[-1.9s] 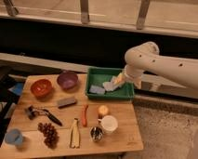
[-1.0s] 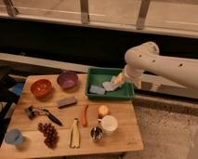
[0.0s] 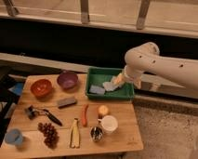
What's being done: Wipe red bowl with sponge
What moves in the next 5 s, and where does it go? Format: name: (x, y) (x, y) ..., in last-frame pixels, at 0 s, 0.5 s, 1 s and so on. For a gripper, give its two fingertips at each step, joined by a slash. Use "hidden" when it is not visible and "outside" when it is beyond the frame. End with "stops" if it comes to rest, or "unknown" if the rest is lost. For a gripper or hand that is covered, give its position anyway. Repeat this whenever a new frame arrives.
robot's right gripper: (117, 84)/(140, 86) (110, 82)/(131, 80) (94, 79)/(114, 72) (93, 79)/(112, 72) (92, 79)/(111, 74) (99, 81)/(117, 80) (99, 82)/(116, 81) (99, 86)/(116, 85) (98, 88)/(115, 89) (97, 90)/(113, 91) (97, 91)/(106, 92)

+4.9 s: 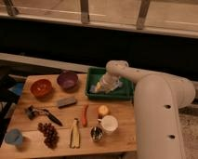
blue sponge: (97, 90) (95, 90) (96, 88) (100, 84) (103, 79) (101, 72) (90, 73) (84, 74) (81, 73) (66, 73) (52, 76)
robot's right gripper: (97, 91)/(107, 92) (99, 91)/(101, 91) (101, 89)/(102, 89) (105, 86)/(106, 86) (112, 79)/(113, 79) (109, 73)/(110, 73) (100, 71)/(101, 71) (92, 73)/(93, 73) (91, 73)/(92, 72) (77, 70)/(78, 69) (61, 74)/(62, 74)

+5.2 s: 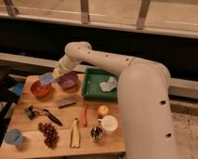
blue sponge: (48, 79) (45, 79) (39, 80) (37, 81) (37, 83) (37, 85) (39, 87) (43, 84) (41, 85) (39, 86) (38, 82)
robot's right gripper: (59, 75)/(60, 75) (57, 75)/(58, 74) (47, 73)/(47, 73) (47, 74)/(48, 74) (46, 76)/(47, 76) (45, 79)/(46, 79) (47, 82)/(48, 81) (51, 78)/(52, 77) (46, 76)/(47, 75) (47, 80)/(48, 79) (46, 76)/(47, 75)

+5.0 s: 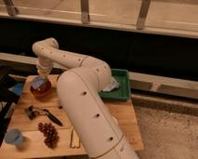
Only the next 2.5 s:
blue sponge: (38, 82) (40, 87) (44, 86) (40, 83) (39, 85) (39, 84)
robot's right gripper: (46, 76)/(47, 75) (49, 80)/(50, 79) (53, 80)/(54, 79) (48, 76)/(49, 75) (46, 79)/(47, 79) (49, 78)/(50, 78)

